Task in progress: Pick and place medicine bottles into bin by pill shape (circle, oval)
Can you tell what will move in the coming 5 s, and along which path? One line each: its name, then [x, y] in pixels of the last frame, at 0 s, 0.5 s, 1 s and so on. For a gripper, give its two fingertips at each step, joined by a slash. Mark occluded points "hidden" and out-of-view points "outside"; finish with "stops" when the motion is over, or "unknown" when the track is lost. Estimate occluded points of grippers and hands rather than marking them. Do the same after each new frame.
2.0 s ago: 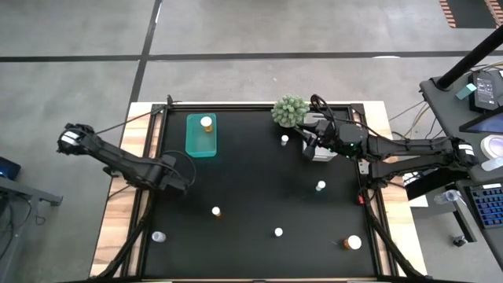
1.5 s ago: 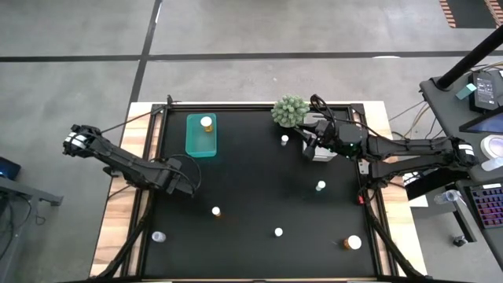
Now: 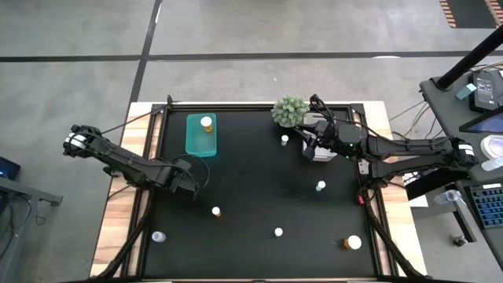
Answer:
left gripper: [186, 181]/[180, 189] [192, 165]/[185, 171] [197, 148]/[189, 154] [203, 132]/[194, 137] [204, 133]/[196, 138] [204, 134]/[196, 140] [204, 134]/[196, 140] [207, 133]/[195, 142] [207, 131]/[194, 142] [211, 124]/[198, 140] [222, 138]/[219, 155]

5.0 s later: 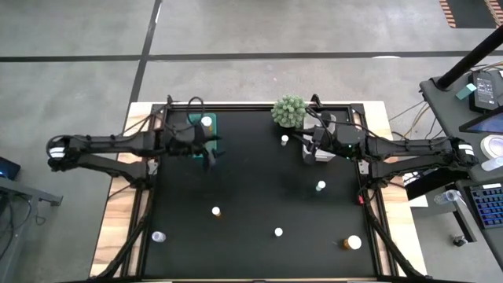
left gripper: [222, 138]/[219, 155] [228, 143]/[229, 158] [233, 147]/[237, 160] [236, 149]/[240, 163] [238, 154]/[240, 169] [237, 164]/[237, 180] [236, 174]/[235, 191] stops
right gripper: [292, 134]/[295, 130] [292, 134]/[294, 130] [292, 134]/[294, 130] [292, 134]/[294, 130] [292, 146]/[294, 142] [294, 175]/[292, 169] [296, 204]/[291, 197] [293, 226]/[292, 213] [288, 243]/[293, 221] [281, 242]/[281, 224] [277, 239]/[278, 224]

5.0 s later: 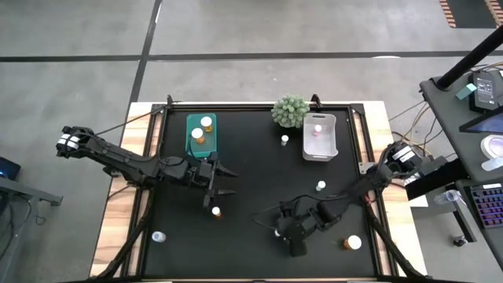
small clear bottle with white cap: [278, 233] [278, 233] [283, 212] [291, 176] [296, 155] hidden hidden hidden hidden hidden hidden
left gripper: [239, 175]/[237, 193] [239, 175]/[237, 192] [238, 172]/[236, 189] [236, 167]/[235, 186] [235, 159]/[233, 178] [233, 147]/[231, 166] [233, 140]/[229, 159] [233, 140]/[229, 159] [234, 142]/[231, 161] [242, 154]/[240, 171] [250, 167]/[249, 182]
right gripper: [277, 239]/[278, 224] [278, 238]/[278, 227] [284, 216]/[282, 208] [293, 181]/[291, 173] [303, 157]/[301, 149] [317, 148]/[316, 140] [326, 143]/[326, 136] [327, 145]/[327, 137] [325, 146]/[325, 136] [315, 148]/[316, 138] [305, 150]/[307, 140]

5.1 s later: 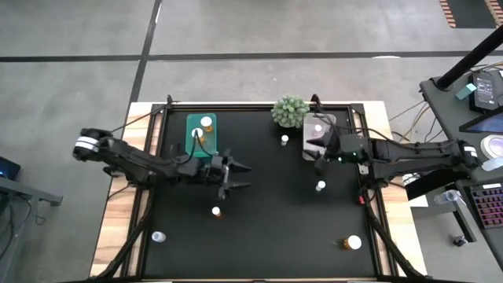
small white-capped vial: [284, 140] [284, 140] [284, 140] [284, 140] [284, 140] [284, 140] [284, 140] [284, 140] [284, 138] [273, 134] [227, 133]
left gripper: [251, 169]/[251, 184] [266, 155]/[266, 171] [280, 142]/[282, 158] [286, 136]/[288, 151] [286, 136]/[289, 149] [287, 135]/[290, 146] [286, 137]/[290, 145] [285, 139]/[289, 145] [283, 137]/[287, 143] [271, 132]/[276, 138] [224, 131]/[230, 137]
right gripper: [303, 151]/[306, 141] [305, 152]/[307, 142] [307, 154]/[309, 144] [308, 152]/[310, 143] [309, 148]/[311, 139] [309, 144]/[312, 136] stops

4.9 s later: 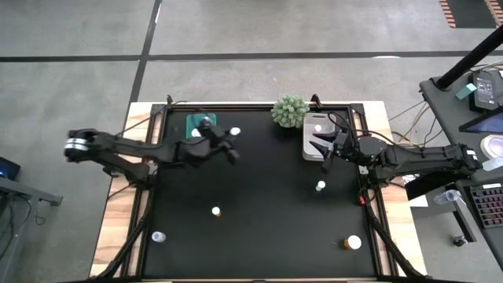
small white-capped vial: [235, 134] [196, 131] [198, 136] [204, 137] stops
left gripper: [232, 132]/[237, 138] [193, 128]/[201, 132] [195, 132]/[203, 136] [201, 134]/[208, 138] stops

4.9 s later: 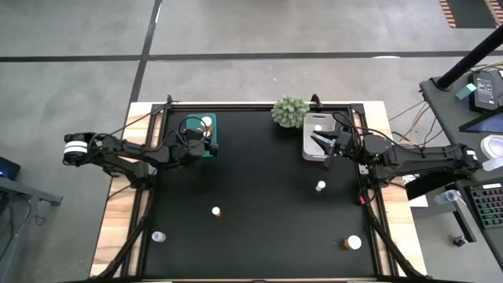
left gripper: [202, 134]/[211, 138] [204, 130]/[214, 137] [211, 128]/[218, 135] [219, 138]/[224, 145] [223, 145]/[227, 153] [225, 146]/[228, 154] [227, 147]/[230, 155] stops
right gripper: [310, 136]/[313, 130] [310, 136]/[313, 130] [310, 136]/[313, 130] [310, 136]/[313, 130] [308, 144]/[311, 138] [305, 156]/[307, 150] [302, 169]/[303, 162] [305, 180]/[308, 171] [314, 188]/[314, 175] [319, 193]/[316, 178] [320, 192]/[317, 182]

